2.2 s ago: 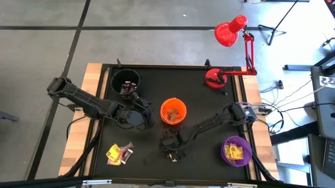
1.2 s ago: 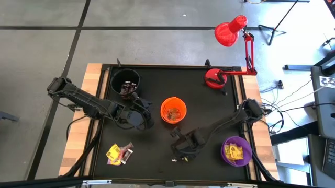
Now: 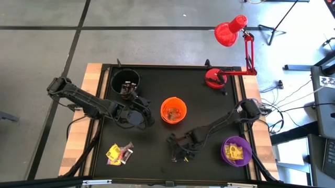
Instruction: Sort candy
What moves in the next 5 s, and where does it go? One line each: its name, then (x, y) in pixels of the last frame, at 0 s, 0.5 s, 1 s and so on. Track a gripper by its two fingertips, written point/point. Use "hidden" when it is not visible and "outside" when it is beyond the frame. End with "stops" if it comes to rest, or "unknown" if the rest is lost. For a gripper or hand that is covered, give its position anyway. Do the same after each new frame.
brown candy bar: (174, 154) (172, 147) (169, 141) (168, 137) hidden hidden hidden hidden hidden hidden hidden
orange bowl: (173, 110) (173, 110) (173, 110) (173, 109) (173, 106) (173, 103) stops
left gripper: (130, 93)/(134, 92) (130, 94)/(134, 92) (130, 94)/(134, 93) (137, 98)/(139, 97) (155, 105)/(154, 108) (172, 113)/(169, 118) (172, 118)/(170, 123) (171, 123)/(172, 129) (170, 128)/(173, 134) stops
right gripper: (173, 154)/(176, 155) (171, 147)/(174, 148) (169, 140)/(171, 142) (168, 135)/(169, 137) (166, 132)/(167, 134) (165, 129)/(166, 132) (165, 130)/(166, 133) (165, 131)/(166, 134) stops

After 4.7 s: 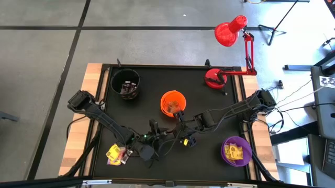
brown candy bar: hidden hidden hidden (161, 117) (137, 90) hidden hidden (128, 87) stops
left gripper: (169, 128)/(173, 135) (170, 131)/(171, 133) (170, 131)/(171, 133) (159, 117)/(160, 119) (133, 89)/(136, 90) (129, 83)/(132, 85) (128, 90)/(136, 92) (130, 124)/(137, 126) (128, 141)/(133, 143) (127, 144)/(130, 145) (137, 132)/(139, 134)
right gripper: (166, 133)/(167, 136) (166, 133)/(167, 136) (166, 131)/(170, 139) (183, 116)/(184, 124) (198, 108)/(198, 114) (200, 108)/(200, 114) (200, 108)/(201, 114) (202, 110)/(201, 116) (210, 110)/(210, 116) (220, 108)/(220, 114) (219, 108)/(219, 114)

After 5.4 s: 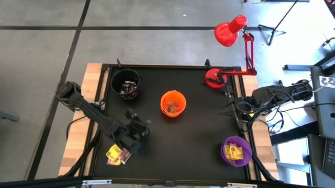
pink wrapped candy: (147, 123) (164, 111) (174, 105) (173, 107) stops
pink wrapped candy: (124, 153) (124, 153) (124, 153) (124, 153) (124, 153) hidden hidden hidden (150, 140) hidden hidden
brown candy bar: (127, 157) (127, 157) (127, 157) (127, 157) (127, 157) (127, 157) (128, 156) (131, 152) hidden hidden (133, 150)
left gripper: (144, 122)/(147, 124) (164, 109)/(165, 112) (174, 99)/(176, 103) (169, 97)/(171, 104) (150, 119)/(152, 128) (130, 141)/(135, 146) (124, 151)/(129, 155) (130, 149)/(133, 151) (142, 142)/(144, 144) (149, 141)/(150, 144) (150, 144)/(153, 147)
right gripper: (218, 109)/(219, 114) (216, 110)/(217, 115) (215, 110)/(215, 116) (215, 110)/(215, 116) (215, 110)/(215, 116) (215, 110)/(215, 116) (215, 110)/(215, 116) (215, 110)/(215, 116) (215, 111)/(215, 116) (213, 112)/(214, 117) (212, 113)/(213, 118)

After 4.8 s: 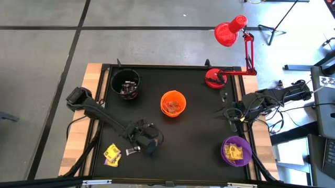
pink wrapped candy: hidden hidden hidden hidden (179, 121) (184, 104) (188, 105) (196, 107) stops
left gripper: (149, 143)/(151, 146) (151, 146)/(154, 148) (153, 147)/(156, 149) (164, 134)/(167, 136) (177, 119)/(178, 122) (183, 102)/(184, 104) (180, 97)/(181, 102) (169, 107)/(172, 113) (157, 116)/(159, 121) (151, 113)/(150, 116) (149, 110)/(149, 112)
right gripper: (212, 113)/(213, 118) (212, 113)/(213, 118) (212, 113)/(213, 118) (212, 113)/(213, 118) (212, 113)/(213, 118) (212, 113)/(213, 118) (212, 113)/(213, 118) (211, 111)/(212, 116) (204, 106)/(205, 112) (196, 103)/(197, 110) (197, 102)/(197, 109)

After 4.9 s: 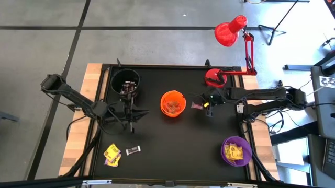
pink wrapped candy: (197, 106) (197, 106) (196, 106) (194, 103) (189, 99) (184, 99) (180, 102) (175, 105) stops
left gripper: (149, 110)/(149, 112) (149, 110)/(149, 112) (150, 110)/(149, 112) (151, 110)/(151, 112) (153, 109)/(153, 111) (152, 114)/(153, 116) (150, 123)/(153, 127) (148, 133)/(152, 137) (141, 140)/(146, 146) (133, 145)/(137, 151) (132, 148)/(134, 153)
right gripper: (197, 101)/(197, 109) (197, 102)/(197, 110) (197, 104)/(197, 108) (195, 101)/(195, 105) (191, 99)/(191, 102) (192, 99)/(193, 103) (199, 100)/(201, 106) (206, 102)/(208, 109) stops

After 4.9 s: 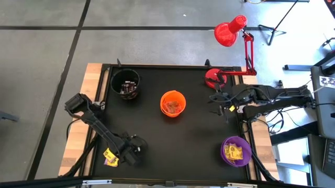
brown candy bar: (133, 150) (133, 150) hidden (146, 111) (138, 94) (137, 88) (145, 98) (154, 89) (134, 80) (131, 84) (130, 86)
left gripper: (132, 148)/(135, 153) (132, 149)/(134, 152) (137, 138)/(139, 141) (142, 112)/(144, 114) (136, 95)/(138, 97) (134, 89)/(137, 91) (142, 99)/(144, 101) (152, 90)/(153, 92) (131, 81)/(133, 83) (129, 80)/(134, 85) (137, 107)/(140, 114)
right gripper: (207, 103)/(209, 111) (206, 103)/(208, 111) (206, 103)/(208, 111) (206, 103)/(208, 111) (203, 104)/(205, 112) (201, 105)/(203, 113) stops

